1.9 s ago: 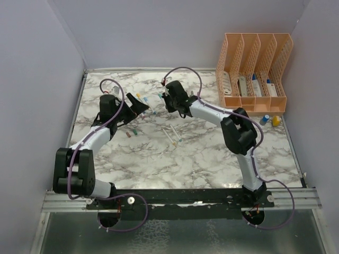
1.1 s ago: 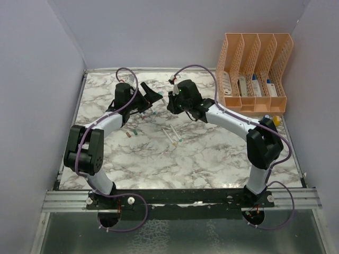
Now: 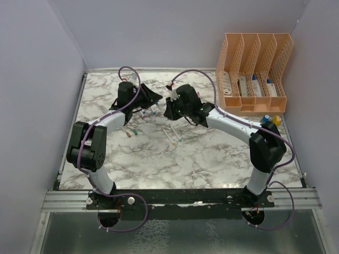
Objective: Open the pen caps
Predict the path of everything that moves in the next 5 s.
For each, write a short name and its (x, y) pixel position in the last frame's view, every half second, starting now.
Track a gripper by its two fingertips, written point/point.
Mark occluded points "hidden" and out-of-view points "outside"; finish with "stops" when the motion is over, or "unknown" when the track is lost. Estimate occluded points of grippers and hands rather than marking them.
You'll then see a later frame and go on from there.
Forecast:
white pen with teal tip: (163, 112) (163, 112) (163, 112) (164, 115) (167, 116) (174, 120) (185, 127) (190, 125) (192, 123) (188, 126) (184, 129)
teal pen cap: (156, 102) (157, 102) hidden hidden hidden hidden hidden hidden (141, 130) stops
robot's left gripper: (158, 99)/(162, 97) (160, 97)/(161, 96) (160, 98)/(161, 98) (163, 99)/(164, 99) (164, 101)/(165, 100) (170, 97)/(171, 96) (154, 100)/(155, 99) (145, 122)/(146, 122) (142, 127)/(143, 127) (140, 128)/(142, 127) (136, 128)/(142, 126)
robot's right gripper: (165, 115)/(166, 114) (164, 115)/(166, 114) (159, 115)/(170, 110) (157, 112)/(163, 110) (159, 111)/(160, 111) (171, 118)/(172, 117) (180, 124)/(182, 124) (185, 121)/(187, 120) (189, 118)/(190, 117) (184, 122)/(185, 121) (180, 124)/(181, 124)

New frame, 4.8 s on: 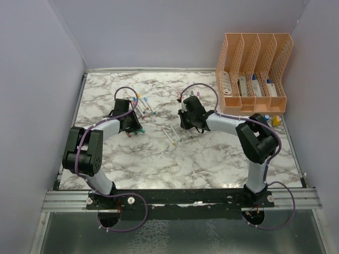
white pen with blue tip: (151, 107) (151, 107) (151, 107) (151, 107) (151, 107) (151, 107) hidden (156, 110) (167, 115) (164, 113) (162, 116)
blue pen cap: (146, 99) (146, 99) (146, 99) (146, 99) (146, 99) (146, 99) (146, 99) (150, 102) (160, 107) (157, 105) (155, 107)
robot's left gripper: (138, 128)/(141, 127) (134, 123)/(141, 120) (131, 120)/(139, 117) (126, 116)/(140, 108) (123, 116)/(136, 108) (121, 117)/(134, 109) (118, 118)/(131, 109) (120, 116)/(133, 107) (139, 116)/(149, 107) (149, 110)/(157, 102) (153, 109)/(159, 103)
robot's right gripper: (182, 125)/(183, 124) (178, 125)/(180, 125) (176, 124)/(179, 123) (162, 106)/(173, 101) (154, 111)/(164, 105) (148, 114)/(157, 108) (151, 111)/(154, 109) (159, 112)/(159, 112) (167, 118)/(168, 117) (165, 115)/(165, 115) (163, 118)/(164, 117)

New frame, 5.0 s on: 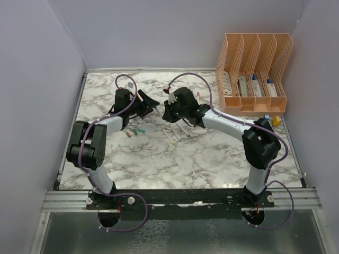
white pen with blue tip: (162, 116) (162, 116) (163, 117) (165, 119) (167, 121) (180, 136) (192, 131) stops
blue pen cap: (155, 107) hidden hidden hidden hidden hidden hidden hidden hidden (149, 135) (149, 137)
robot's left gripper: (153, 109)/(159, 103) (157, 105)/(158, 104) (158, 105)/(158, 104) (163, 105)/(164, 104) (164, 105)/(164, 104) (160, 93)/(161, 92) (154, 114)/(155, 113) (151, 122)/(152, 122) (151, 125)/(152, 124) (148, 134)/(150, 133) (143, 137)/(149, 134)
robot's right gripper: (163, 118)/(164, 117) (162, 118)/(163, 118) (156, 119)/(166, 113) (155, 118)/(163, 113) (159, 115)/(160, 115) (174, 131)/(175, 130) (187, 125)/(189, 124) (193, 123)/(194, 122) (192, 126)/(193, 125) (191, 127)/(192, 126) (189, 127)/(191, 126)

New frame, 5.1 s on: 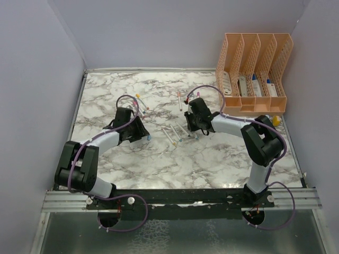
white pen with pink tip: (140, 111) (140, 111) (140, 111) (140, 111) (140, 111) (140, 111) (139, 112) (141, 114) (149, 110) (156, 112) (158, 114)
pink pen cap: (135, 103) (135, 103) (135, 103) (135, 103) (135, 103) (134, 103) (131, 105) (133, 107) (141, 103) (148, 104) (150, 106)
robot's left gripper: (142, 137)/(148, 133) (136, 126)/(149, 120) (127, 121)/(140, 113) (123, 126)/(136, 117) (121, 127)/(134, 119) (120, 129)/(133, 121) (119, 129)/(132, 121) (120, 130)/(132, 121) (125, 120)/(135, 110) (138, 107)/(147, 99) (145, 107)/(152, 101)
robot's right gripper: (188, 127)/(191, 126) (179, 116)/(188, 113) (156, 106)/(166, 101) (143, 115)/(150, 110) (140, 117)/(145, 113) (139, 118)/(143, 115) (140, 117)/(141, 116) (142, 119)/(143, 118) (152, 113)/(153, 113) (160, 116)/(160, 115) (160, 117)/(161, 117)

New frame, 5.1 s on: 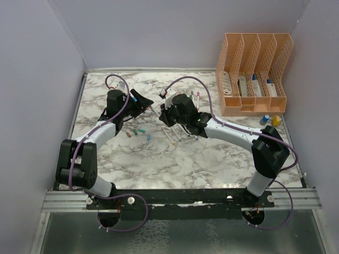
white pen with pink tip: (158, 114) (157, 115) (158, 116) (160, 119) (161, 120) (169, 127) (187, 133) (201, 122) (203, 119) (202, 122) (201, 125)
robot's left gripper: (146, 107)/(153, 102) (149, 105)/(152, 102) (151, 103)/(152, 101) (157, 105)/(158, 104) (159, 107)/(160, 106) (162, 106)/(163, 105) (153, 99)/(154, 98) (147, 122)/(149, 121) (147, 127)/(149, 126) (146, 127)/(150, 126) (143, 124)/(149, 121)
robot's right gripper: (160, 117)/(161, 117) (159, 118)/(160, 118) (158, 120)/(161, 118) (150, 119)/(160, 112) (154, 116)/(156, 114) (160, 116)/(161, 115) (180, 129)/(181, 128) (200, 112)/(201, 111) (201, 111)/(202, 111) (198, 118)/(199, 118) (196, 123)/(197, 123)

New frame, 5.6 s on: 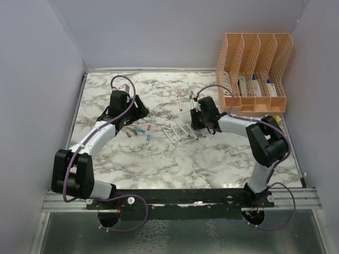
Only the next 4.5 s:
white pen with light blue cap: hidden (139, 105) (139, 105) (139, 105) (139, 105) (139, 105) (138, 106) (138, 108) (141, 108) (146, 106)
robot's left gripper: (138, 116)/(148, 111) (130, 113)/(143, 106) (122, 114)/(135, 106) (121, 120)/(134, 113) (120, 120)/(134, 113) (119, 121)/(133, 113) (119, 121)/(132, 113) (117, 120)/(130, 112) (117, 118)/(130, 110) (127, 116)/(136, 106)
robot's right gripper: (193, 125)/(198, 124) (185, 114)/(195, 111) (154, 107)/(162, 102) (143, 113)/(148, 107) (139, 112)/(144, 107) (138, 111)/(142, 107) (139, 112)/(142, 109) (139, 112)/(141, 110) (143, 115)/(144, 114) (153, 104)/(154, 103)

